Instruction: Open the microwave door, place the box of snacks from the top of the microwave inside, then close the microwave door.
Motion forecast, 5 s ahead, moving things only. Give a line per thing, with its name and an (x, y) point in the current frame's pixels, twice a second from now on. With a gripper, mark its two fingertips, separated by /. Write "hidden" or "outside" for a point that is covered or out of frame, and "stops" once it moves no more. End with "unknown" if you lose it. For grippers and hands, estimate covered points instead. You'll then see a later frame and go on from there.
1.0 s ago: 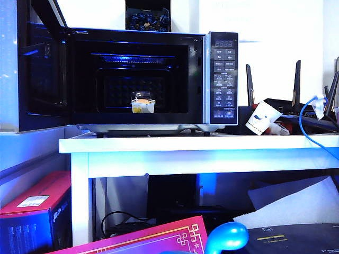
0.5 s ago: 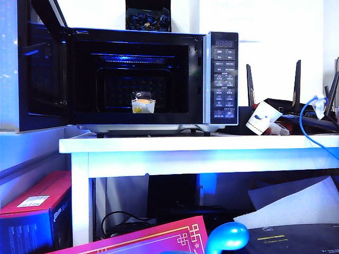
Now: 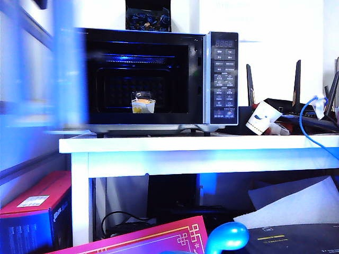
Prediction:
black microwave door: (55, 65) (108, 65) (123, 66) (133, 68) (135, 71) (135, 74) stops
robot's left gripper: (52, 13)/(52, 13) (92, 8)/(92, 8) (142, 10)/(142, 10) (169, 31)/(169, 31) (189, 23)/(189, 23) (195, 28)/(195, 28) (193, 37)/(193, 37) (190, 39)/(190, 39) (175, 22)/(175, 22) outside outside

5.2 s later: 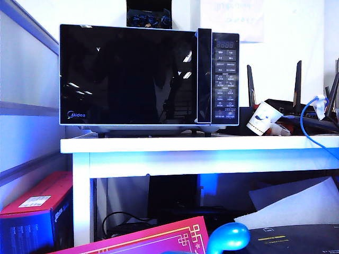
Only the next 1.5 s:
robot's left gripper: outside outside (18, 79)/(18, 79) (10, 135)/(10, 135)
robot's right gripper: outside outside (335, 17)/(337, 18) outside

